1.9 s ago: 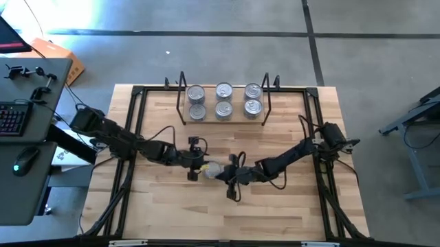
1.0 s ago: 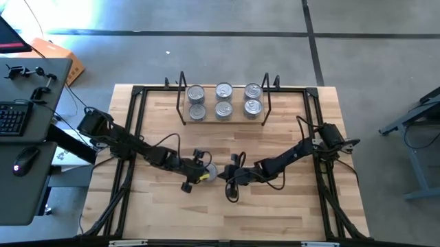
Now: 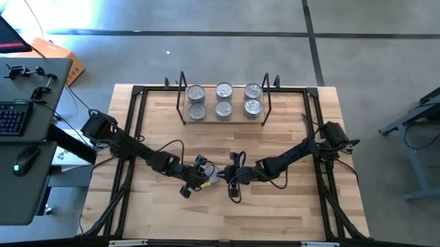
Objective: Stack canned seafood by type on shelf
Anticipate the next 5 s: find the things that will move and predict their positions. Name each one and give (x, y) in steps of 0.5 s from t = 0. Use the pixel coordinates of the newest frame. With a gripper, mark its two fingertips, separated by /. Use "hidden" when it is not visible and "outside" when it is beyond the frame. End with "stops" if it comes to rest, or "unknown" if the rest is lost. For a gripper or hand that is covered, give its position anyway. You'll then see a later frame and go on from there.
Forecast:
blue-labelled tuna can: (211, 174) (213, 172) (214, 171) (214, 170) (211, 169) (207, 170) (209, 170) (210, 170) (212, 169) hidden (232, 145)
robot's left gripper: (206, 179)/(204, 183) (210, 179)/(210, 180) (212, 176)/(212, 176) (202, 170)/(202, 170) (208, 169)/(208, 169) (196, 166)/(196, 167) (204, 168)/(204, 168) (204, 166)/(204, 166) (210, 167)/(210, 167) (208, 168)/(208, 168) (209, 162)/(209, 162)
robot's right gripper: (217, 175)/(217, 174) (225, 176)/(227, 169) (223, 176)/(225, 168) (222, 175)/(224, 168) (219, 173)/(220, 167) (219, 172)/(220, 167) (219, 174)/(220, 168) (217, 172)/(219, 166) (208, 169)/(209, 163) (215, 168)/(216, 162) (239, 149)/(242, 144)

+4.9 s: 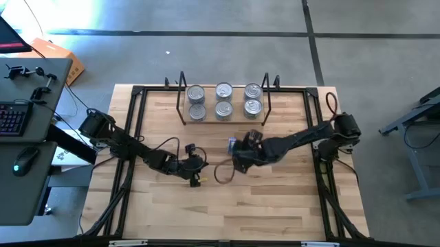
blue-labelled tuna can: (234, 145) (227, 143) (221, 139) (218, 136) (216, 134) (215, 134) (214, 140) (214, 143) (215, 146) (217, 152) (219, 158)
robot's left gripper: (208, 165)/(208, 165) (209, 162)/(209, 162) (213, 156)/(213, 159) (215, 143)/(215, 151) (214, 130)/(214, 140) (214, 133)/(212, 144) (215, 134)/(213, 145) (214, 147)/(210, 157) (213, 152)/(213, 153) (216, 161)/(216, 161) (219, 164)/(219, 164)
robot's right gripper: (238, 153)/(241, 147) (224, 163)/(225, 157) (238, 165)/(241, 160) (228, 152)/(233, 142) (223, 164)/(226, 153) (223, 166)/(227, 156) (223, 166)/(227, 155) (238, 170)/(243, 160) (230, 180)/(231, 168) (230, 170)/(229, 159) (225, 165)/(225, 155)

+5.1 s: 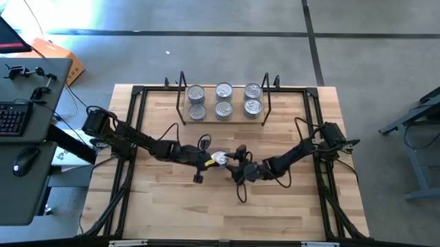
blue-labelled tuna can: (220, 159) (220, 164) (219, 166) (219, 166) (206, 161) (201, 141) (198, 114) (198, 109) (198, 110) stops
robot's left gripper: (219, 165)/(219, 165) (221, 165)/(221, 167) (218, 162)/(215, 172) (218, 164)/(217, 169) (206, 158)/(205, 164) (201, 143)/(201, 148) (198, 110)/(198, 114) (198, 109)/(198, 116) (195, 107)/(194, 117) (192, 105)/(194, 115) (204, 125)/(205, 133)
robot's right gripper: (224, 165)/(224, 155) (221, 167)/(221, 161) (219, 168)/(219, 162) (217, 170)/(218, 163) (215, 171)/(216, 162) (218, 174)/(219, 165) (219, 174)/(220, 165) (219, 174)/(221, 165) (219, 173)/(221, 164) stops

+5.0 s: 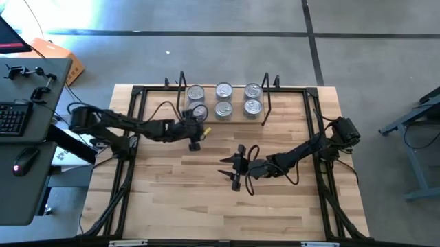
robot's left gripper: (204, 125)/(205, 133) (199, 118)/(200, 123) (199, 128)/(201, 134) (188, 157)/(189, 163) (191, 168)/(189, 174) (189, 143)/(189, 149) (179, 136)/(178, 142) (178, 136)/(178, 142) (178, 135)/(178, 141) (168, 132)/(168, 138) (173, 141)/(172, 146)
robot's right gripper: (218, 170)/(220, 161) (218, 170)/(220, 162) (240, 153)/(243, 145) (267, 172)/(267, 166) (254, 166)/(253, 158) (261, 150)/(259, 142) (272, 151)/(271, 145) (272, 147)/(271, 144) (278, 146)/(278, 145) stops

